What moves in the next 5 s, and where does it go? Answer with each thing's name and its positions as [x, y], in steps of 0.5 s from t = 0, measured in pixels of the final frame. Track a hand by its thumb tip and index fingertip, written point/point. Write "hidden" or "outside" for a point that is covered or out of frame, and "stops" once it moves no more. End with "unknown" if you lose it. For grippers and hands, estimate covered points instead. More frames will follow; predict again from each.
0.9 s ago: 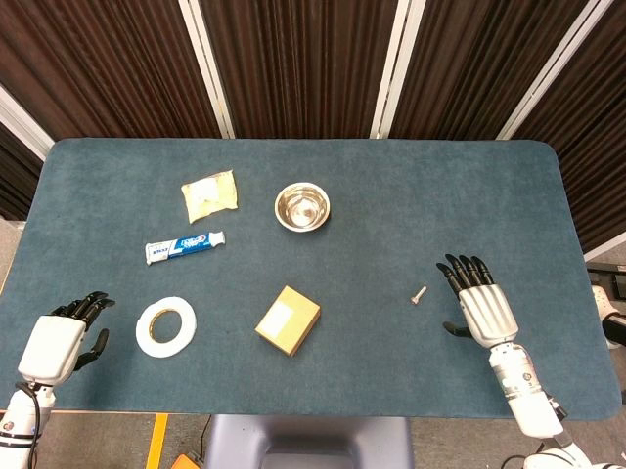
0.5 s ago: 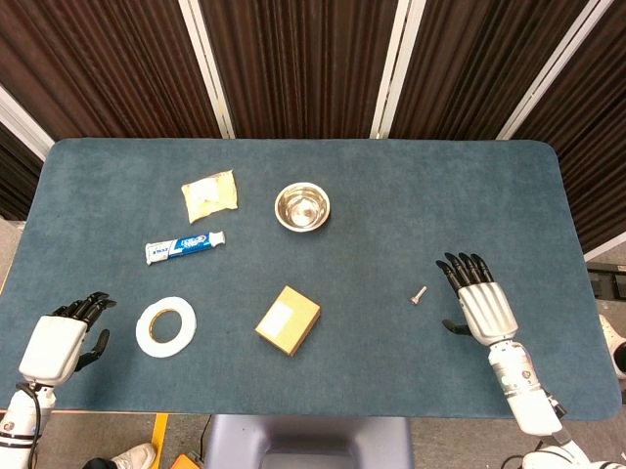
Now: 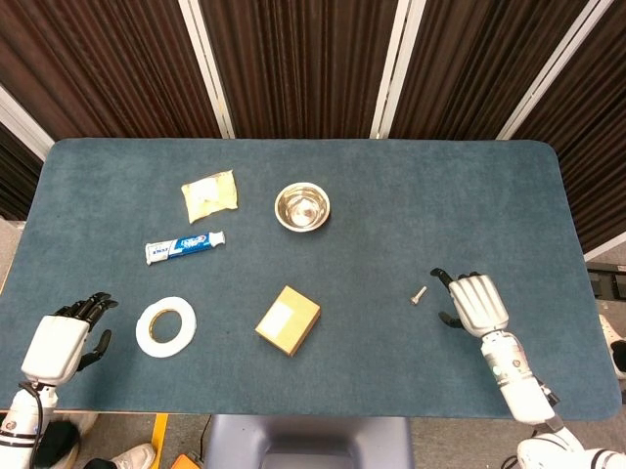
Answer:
right robot hand: [440, 314]/[431, 273] [429, 303]/[424, 280] [418, 297]/[414, 284] [413, 295]/[410, 282] [418, 294]/[415, 281] [420, 294]/[417, 283] [422, 294]/[420, 284] [422, 295]/[419, 284] [421, 290]/[417, 279] [418, 286]/[411, 277] [416, 285]/[408, 278]

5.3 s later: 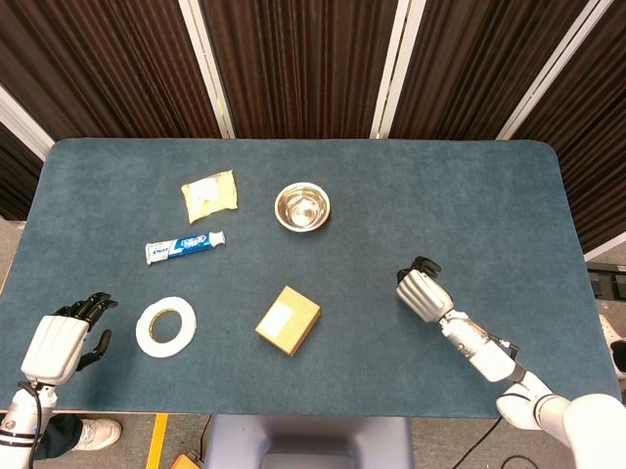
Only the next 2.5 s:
right robot hand: [415, 284]/[407, 278] [418, 286]/[410, 281] [420, 286]/[412, 281] [421, 290]/[410, 269] [443, 301]/[435, 258] [473, 314]/[468, 256]

